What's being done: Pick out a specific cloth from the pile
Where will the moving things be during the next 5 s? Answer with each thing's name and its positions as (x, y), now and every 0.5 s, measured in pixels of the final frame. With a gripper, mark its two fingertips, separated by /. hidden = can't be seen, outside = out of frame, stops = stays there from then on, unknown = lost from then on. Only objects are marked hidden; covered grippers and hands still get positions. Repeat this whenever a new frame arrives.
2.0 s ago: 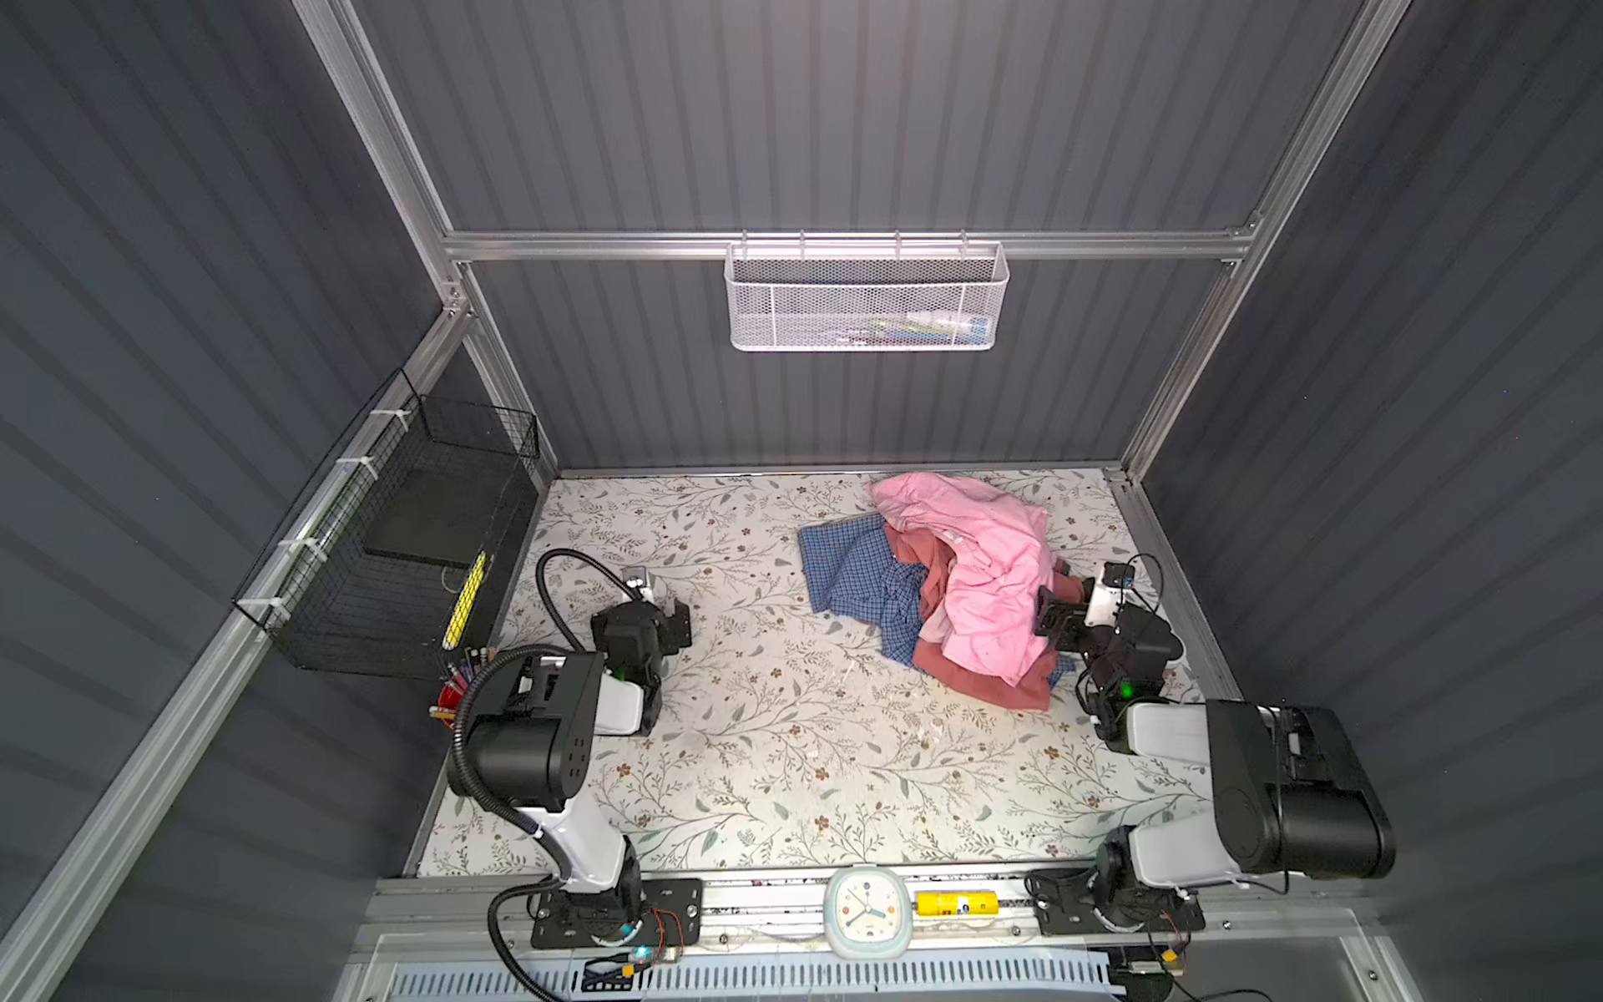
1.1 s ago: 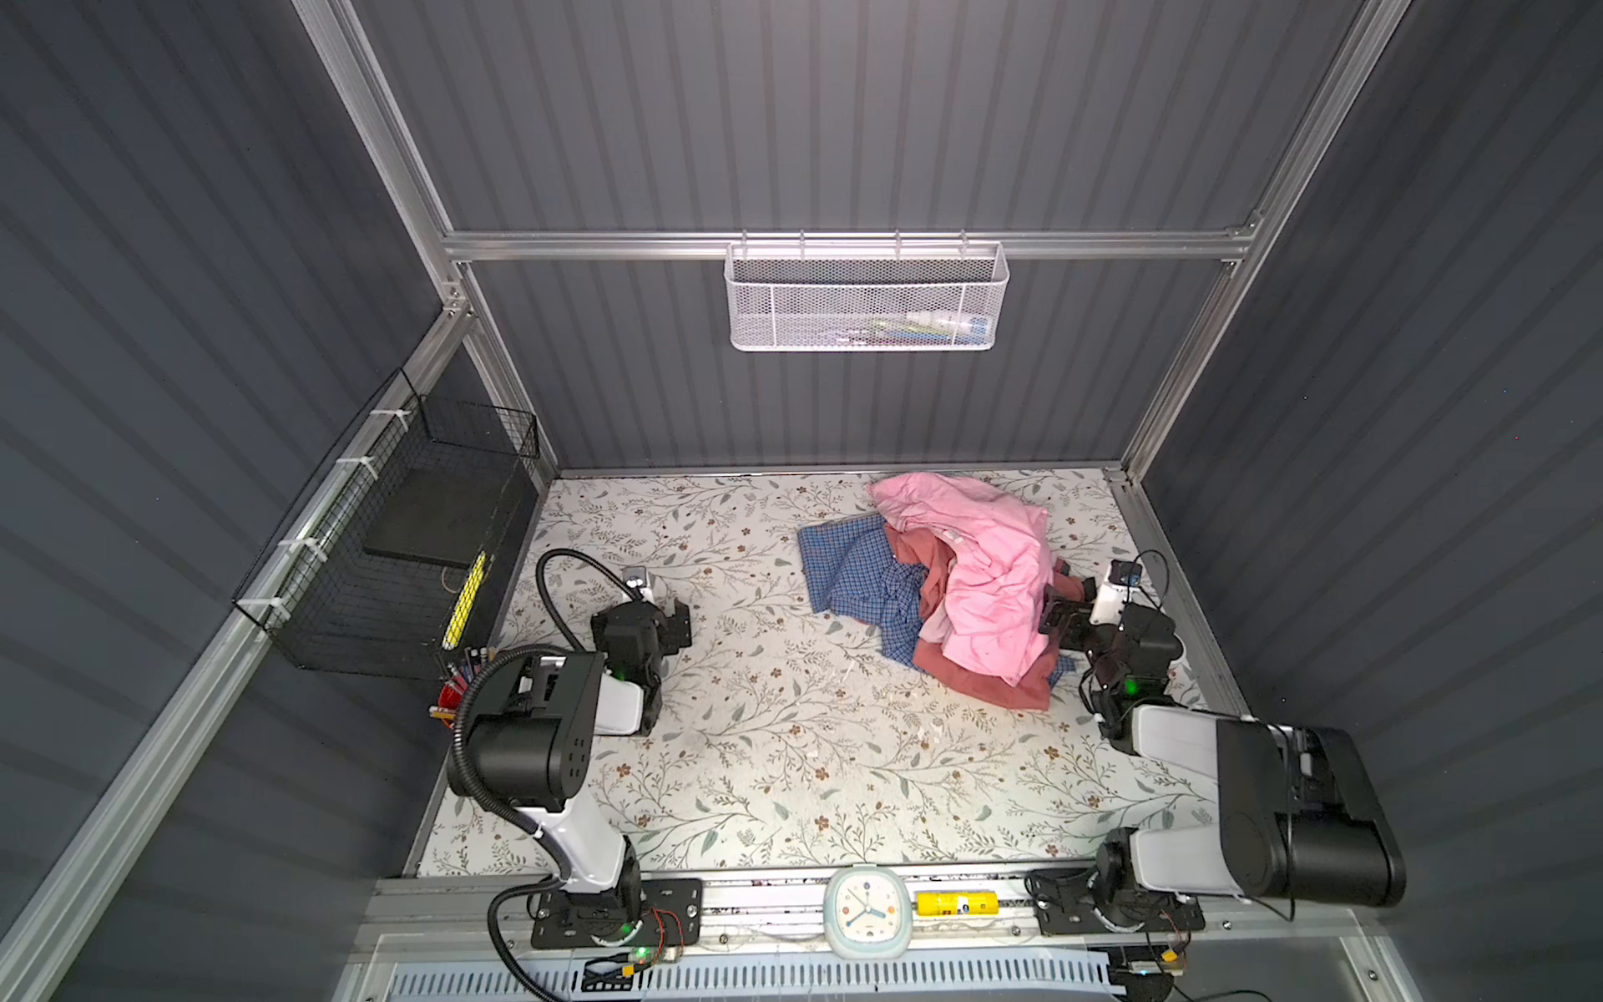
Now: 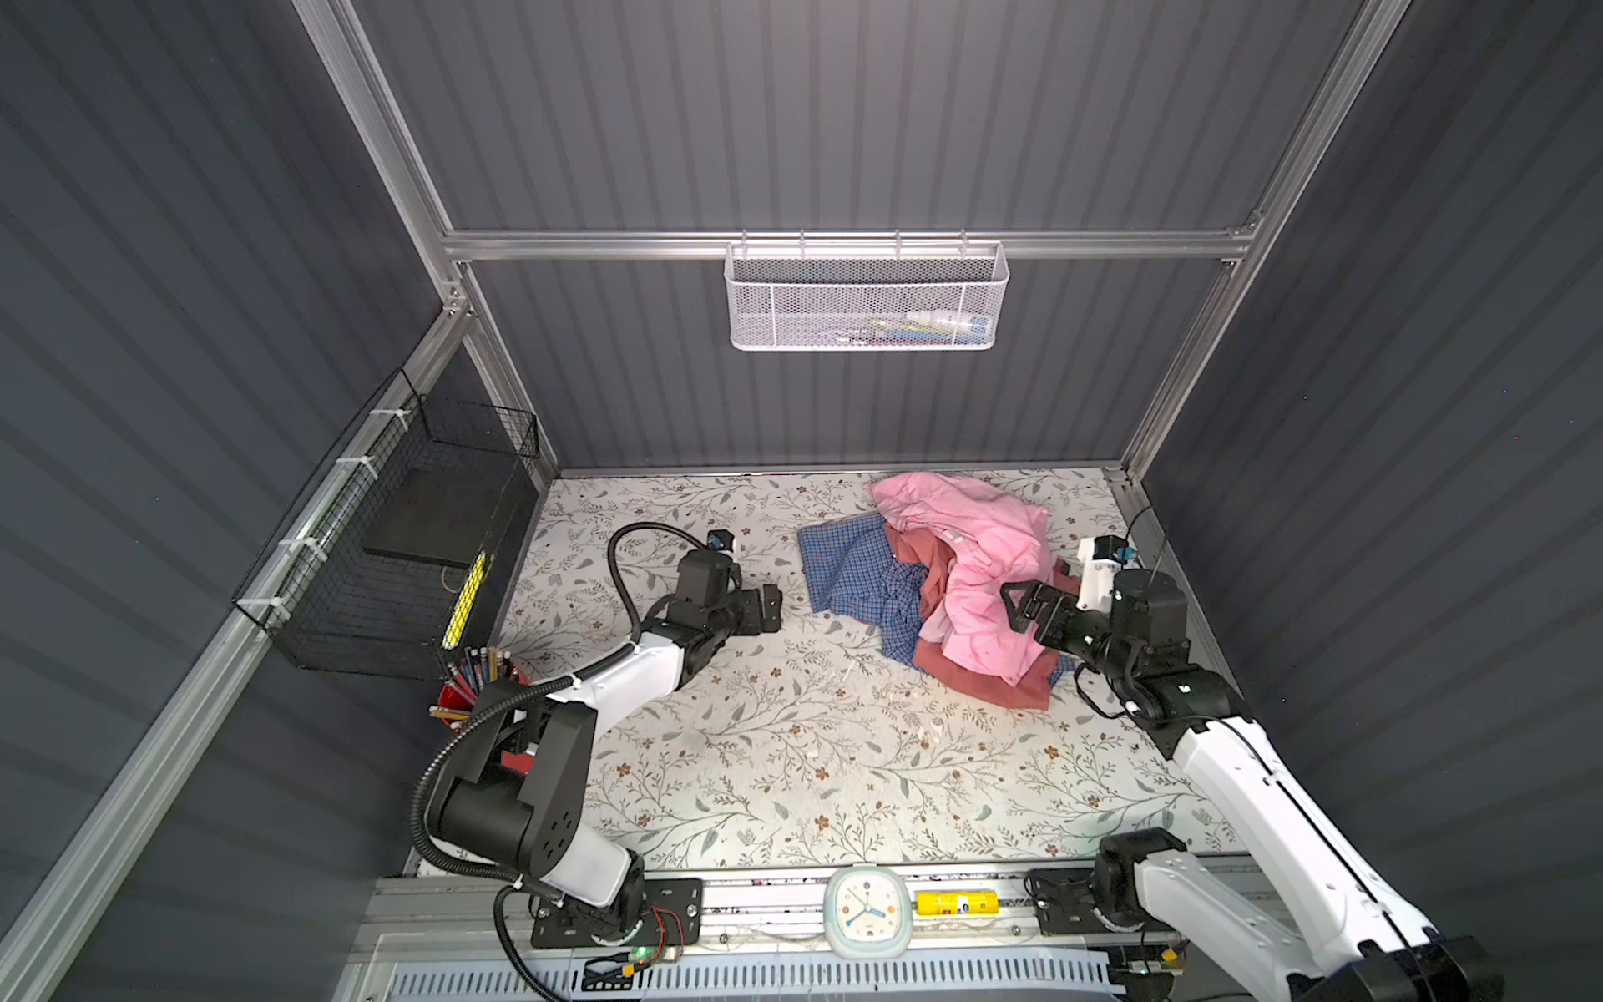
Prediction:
salmon red cloth: (974, 624) (974, 624) (974, 623) (972, 622) (969, 618) (962, 612) (955, 602) (948, 590) (937, 579) (922, 559) (899, 539)
left gripper: (779, 589)/(779, 629) (865, 562)/(855, 596) (912, 553)/(903, 579) (926, 539)/(920, 555) (939, 523)/(934, 534) (941, 509)/(936, 519) (934, 495)/(929, 505) (925, 480)/(922, 490) (914, 466)/(912, 476) (904, 443)/(902, 453) (892, 408)/(889, 418)
right gripper: (1002, 589)/(1012, 629) (981, 597)/(990, 639) (985, 600)/(990, 642) (977, 604)/(982, 647) (971, 599)/(975, 638) (974, 591)/(973, 627) (980, 587)/(977, 622) (986, 585)/(982, 620) stops

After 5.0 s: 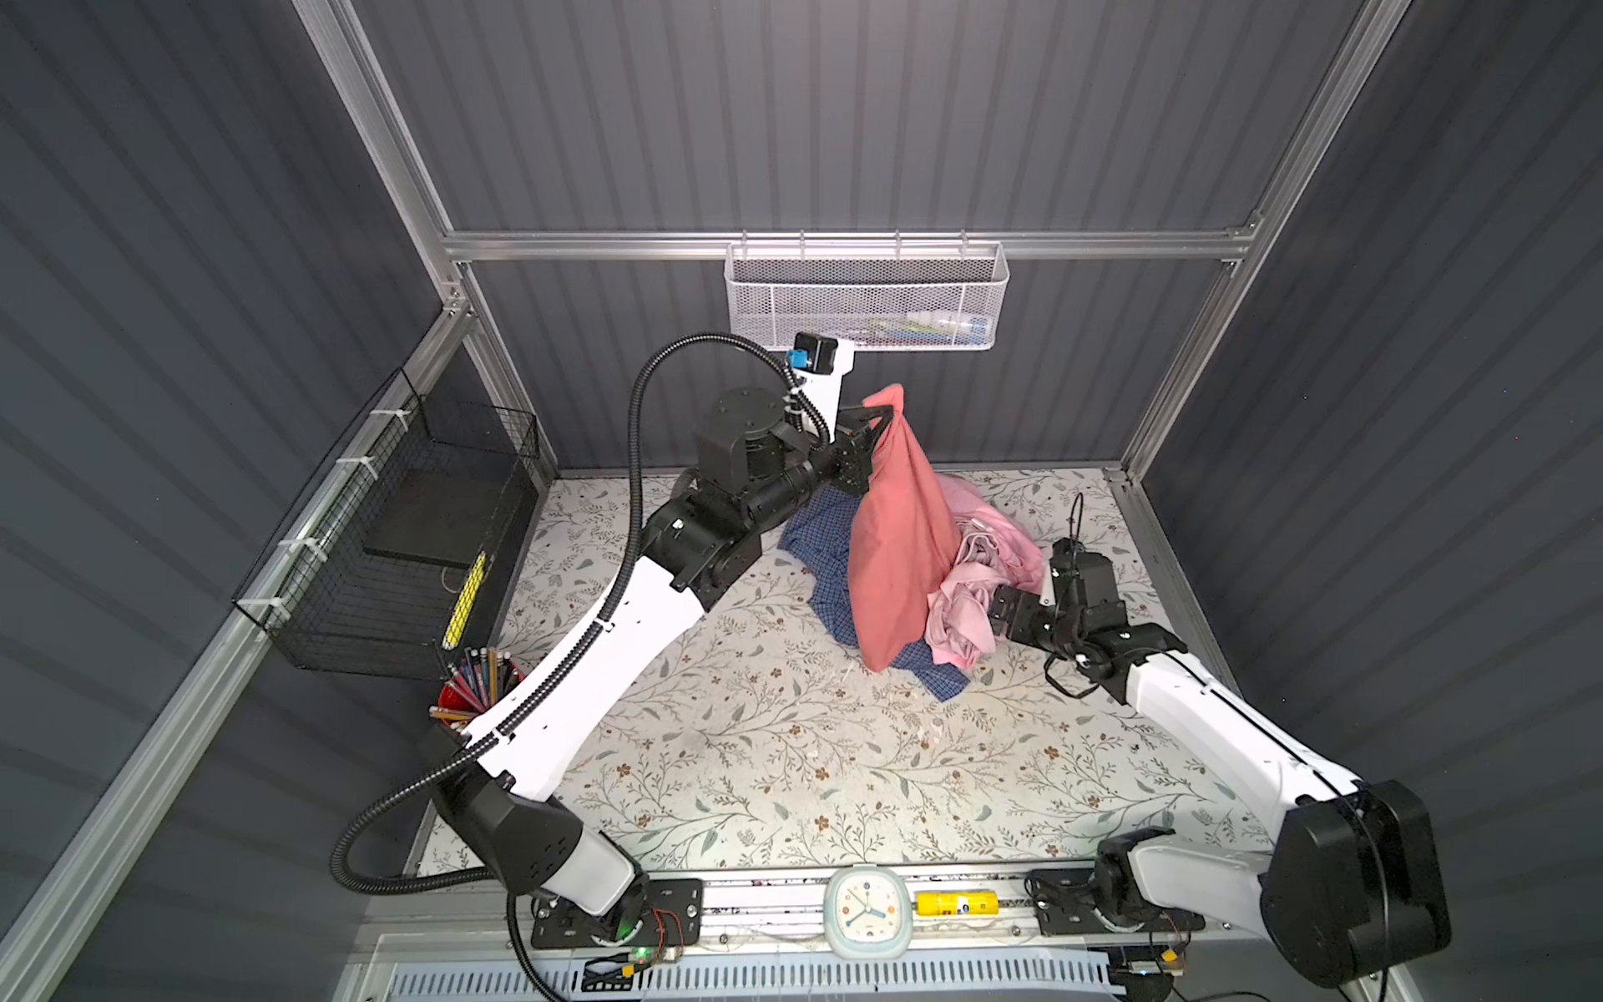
salmon red cloth: (899, 539) (883, 524) (859, 511) (835, 499) (811, 487) (800, 470) (746, 459) (678, 496) (697, 501) (622, 534) (646, 554)
left gripper: (892, 408)/(889, 418) (856, 376)/(855, 386) (798, 353)/(800, 363) (749, 337)/(751, 347) (714, 319)/(719, 329) (709, 297)/(714, 307) (684, 254)/(689, 264) (680, 269)/(685, 280) (626, 359)/(631, 369) (610, 379)/(615, 389) (651, 438)/(656, 448)

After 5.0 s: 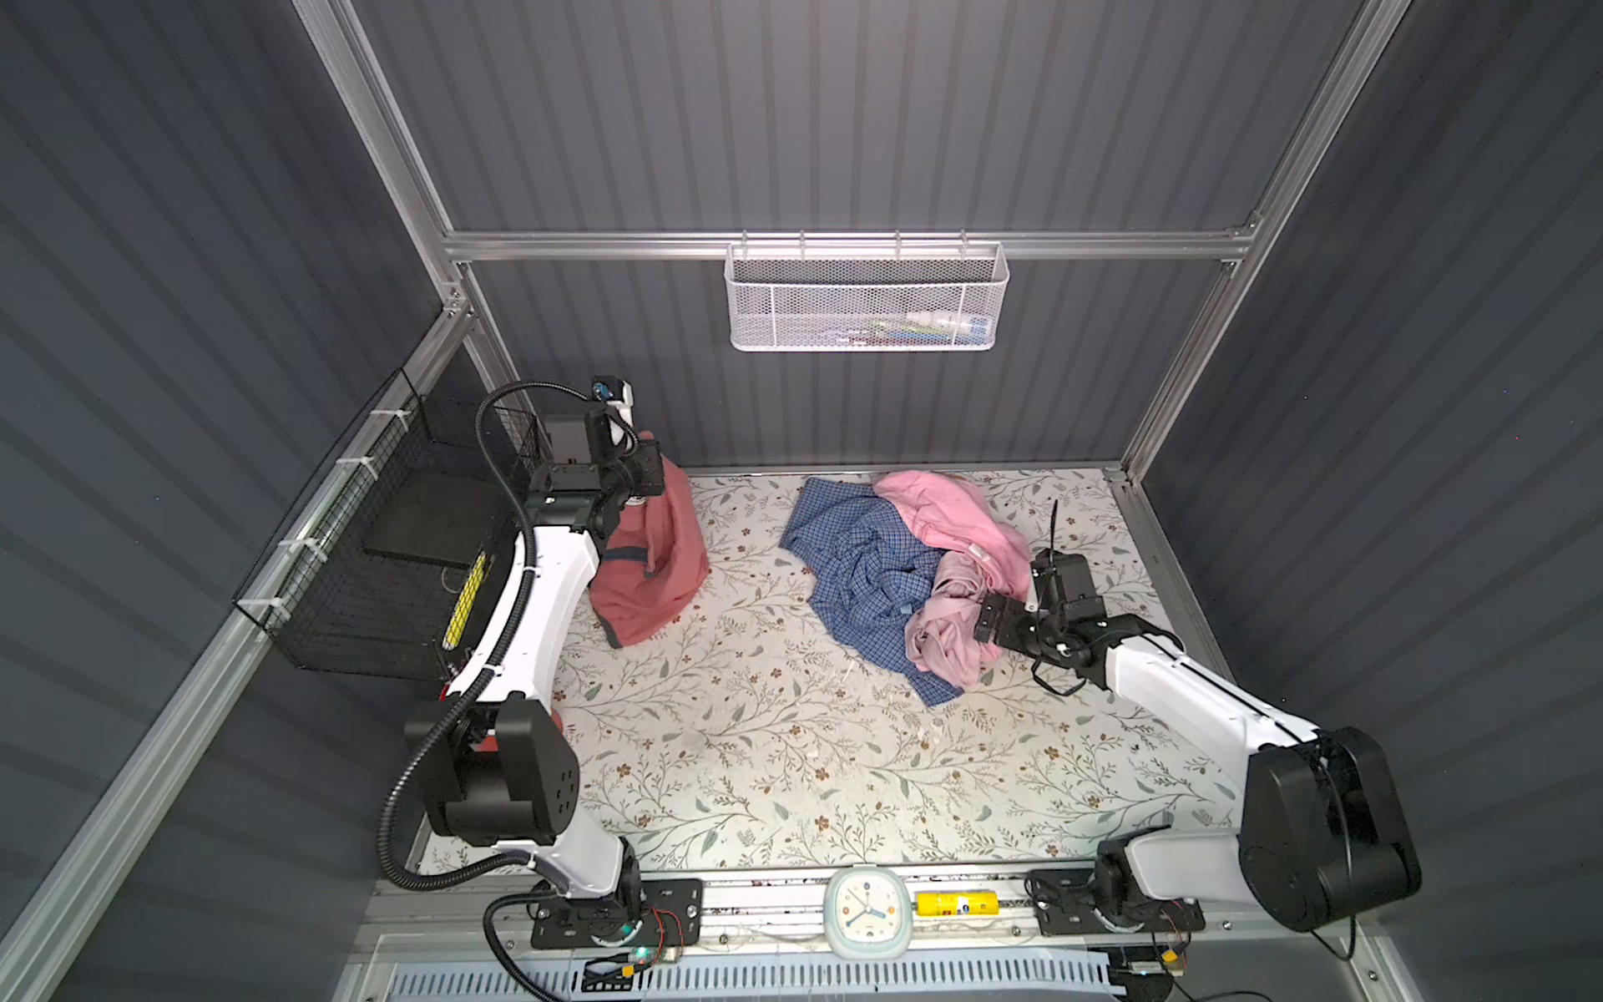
salmon red cloth: (646, 554) (649, 564) (651, 571) (651, 571) (653, 575) (657, 579) (663, 579) (679, 571) (686, 566) stops
left gripper: (651, 438)/(656, 448) (621, 483)/(631, 521) (631, 529)/(636, 564) (644, 534)/(649, 569) (670, 530)/(673, 565) (698, 525)/(696, 560) (705, 534)/(696, 567) (721, 551)/(704, 579) (729, 554)/(706, 579) (729, 559)/(706, 584) (713, 563)/(700, 596)

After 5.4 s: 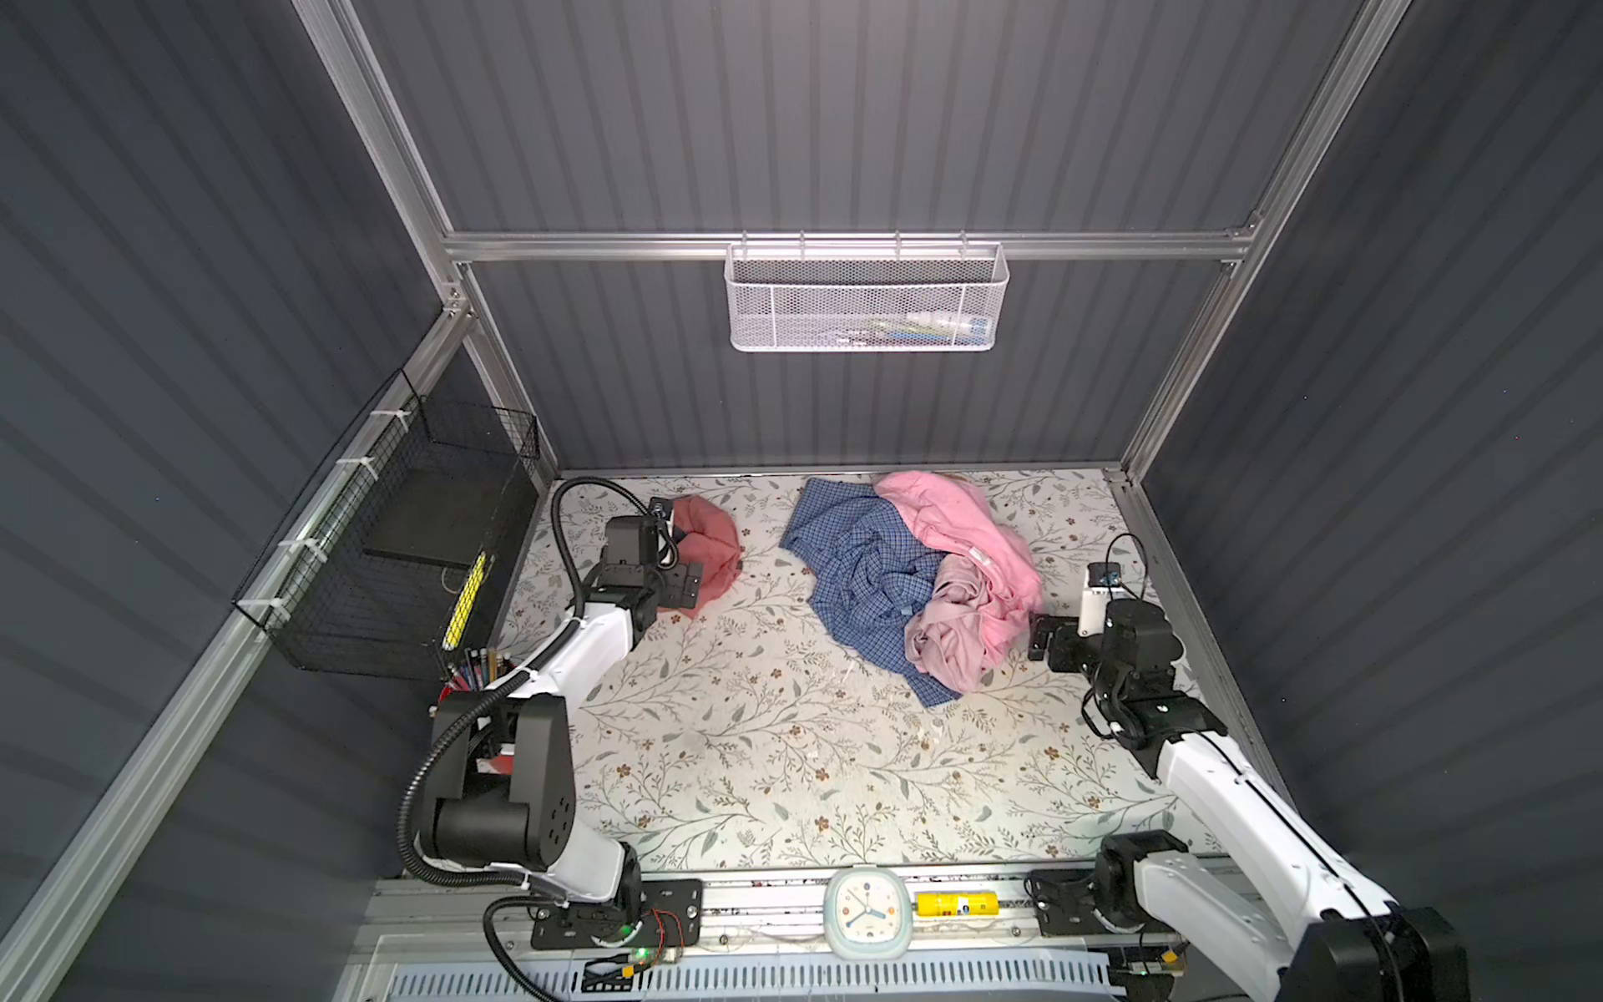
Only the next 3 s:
left gripper: (699, 566)/(694, 606) (684, 601)/(686, 641) (674, 611)/(679, 651) (676, 614)/(681, 654) stops

